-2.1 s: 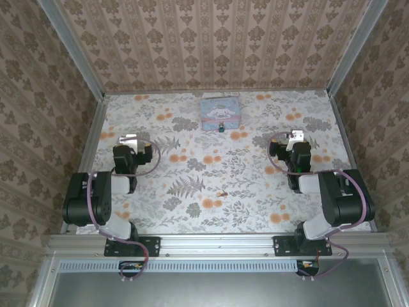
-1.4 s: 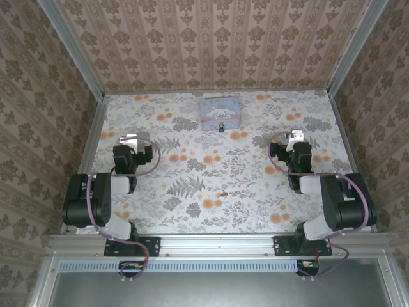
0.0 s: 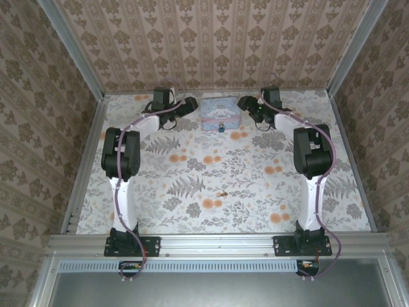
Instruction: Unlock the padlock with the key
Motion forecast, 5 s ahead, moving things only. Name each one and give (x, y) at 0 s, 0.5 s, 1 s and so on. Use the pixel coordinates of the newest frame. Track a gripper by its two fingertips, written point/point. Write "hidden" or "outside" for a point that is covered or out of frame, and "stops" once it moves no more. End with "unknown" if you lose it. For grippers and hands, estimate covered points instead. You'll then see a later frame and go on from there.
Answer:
light blue cartoon tin box: (220, 113) (219, 114) (219, 120) (222, 131) (224, 140) stops
small teal padlock: (221, 128) (221, 128) (219, 135) (221, 146) (224, 157) (224, 157) (224, 157) hidden (224, 157) stops
robot's left gripper: (182, 112)/(196, 105) (197, 111)/(210, 104) (201, 119)/(214, 112) (204, 135)/(219, 130) (204, 146)/(219, 141) (189, 144)/(204, 137) (175, 139)/(193, 135) (167, 144)/(186, 138) stops
robot's right gripper: (239, 104)/(248, 112) (231, 107)/(239, 114) (232, 117)/(238, 122) (237, 132)/(243, 138) (236, 139)/(244, 146) (242, 140)/(252, 146) (225, 177)/(236, 177) (221, 188)/(228, 186) (220, 190)/(226, 188) (222, 190)/(227, 188) (224, 192)/(231, 189)

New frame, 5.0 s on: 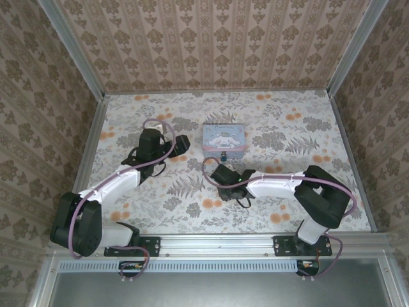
robot's left gripper: (167, 146)/(186, 140) (168, 147)/(186, 142) (168, 147)/(186, 141) (167, 147)/(185, 141) (167, 147)/(185, 141) (167, 147)/(185, 141) (166, 147)/(184, 141) (167, 147)/(185, 140) (170, 147)/(187, 140) (194, 145)/(205, 133) (211, 142)/(211, 128)
robot's right gripper: (224, 192)/(231, 189) (224, 193)/(233, 189) (218, 196)/(225, 191) (216, 196)/(224, 192) (220, 199)/(228, 194) (221, 200)/(228, 195) (222, 200)/(226, 198) (224, 198)/(224, 198) (229, 174)/(230, 174) (218, 151)/(218, 151) (214, 142)/(215, 141)

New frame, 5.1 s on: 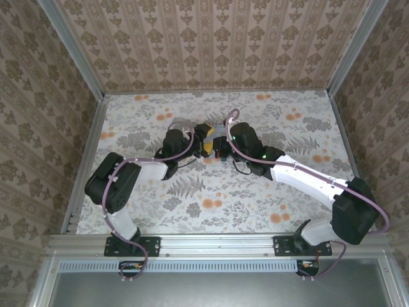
robot's left gripper: (214, 143)/(214, 129) (222, 143)/(220, 130) (223, 141)/(220, 128) (217, 141)/(214, 129) (179, 136)/(181, 122) (164, 140)/(168, 126) (165, 142)/(168, 128) (165, 142)/(168, 128) (165, 143)/(169, 128) (173, 144)/(178, 130) (203, 145)/(207, 132)
robot's right gripper: (214, 141)/(215, 141) (217, 136)/(218, 136) (219, 135)/(219, 135) (222, 138)/(223, 138) (212, 139)/(222, 140) (204, 146)/(214, 144) (207, 145)/(215, 142) (207, 143)/(213, 141) (210, 141)/(210, 141) (221, 139)/(222, 138) (229, 145)/(229, 145)

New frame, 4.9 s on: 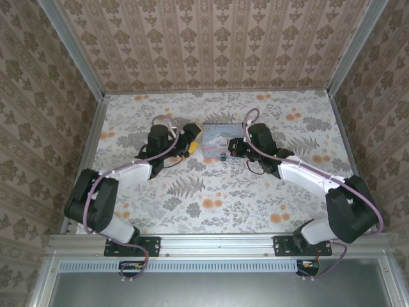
robot's left gripper: (196, 143)/(202, 130) (226, 144)/(226, 131) (229, 140)/(227, 128) (229, 139)/(227, 129) (229, 138)/(227, 130) (228, 134)/(227, 132) (227, 133)/(227, 133) (228, 136)/(226, 131) (227, 134)/(227, 133) (226, 134)/(226, 133) (215, 123)/(215, 123)
robot's right gripper: (229, 145)/(229, 145) (227, 139)/(228, 139) (228, 137)/(228, 137) (229, 137)/(229, 137) (229, 137)/(229, 138) (230, 138)/(230, 138) (230, 138)/(230, 138) (230, 137)/(230, 137) (230, 136)/(230, 137) (229, 134)/(234, 137) (243, 138)/(249, 143)

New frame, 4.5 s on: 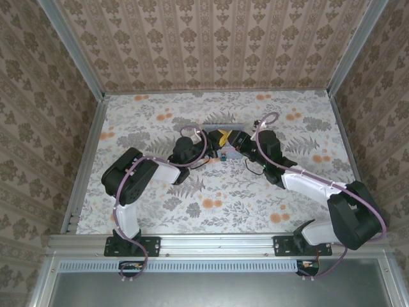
robot's left gripper: (226, 134)/(226, 134) (215, 123)/(215, 123) (212, 119)/(212, 119) (211, 128)/(211, 128) (215, 121)/(215, 121) (220, 123)/(220, 123) (222, 124)/(222, 124) (222, 125)/(222, 125) (222, 125)/(222, 125) (221, 124)/(224, 124) (198, 122)/(208, 119)
robot's right gripper: (229, 134)/(233, 137) (243, 138)/(249, 143) (237, 140)/(243, 145) (228, 128)/(232, 132) (222, 128)/(224, 130) (221, 129)/(223, 131) (221, 131)/(222, 131) (221, 131)/(221, 132) (221, 132)/(221, 132) (222, 132)/(222, 132) (231, 132)/(231, 133)

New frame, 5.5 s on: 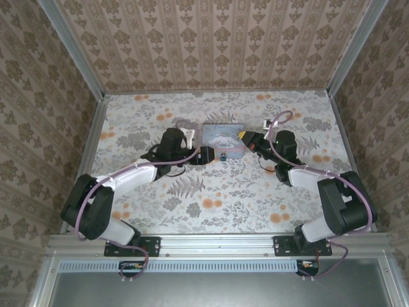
light blue cartoon tin box: (224, 141) (224, 141) (224, 139) (226, 138) (227, 136) (228, 135) (229, 133) stops
robot's left gripper: (201, 154)/(214, 154) (207, 164)/(220, 166) (215, 159)/(227, 162) (218, 157)/(230, 161) (223, 155)/(235, 160) (225, 154)/(237, 158) (225, 149)/(236, 150) (224, 150)/(236, 152) (228, 151)/(239, 152) stops

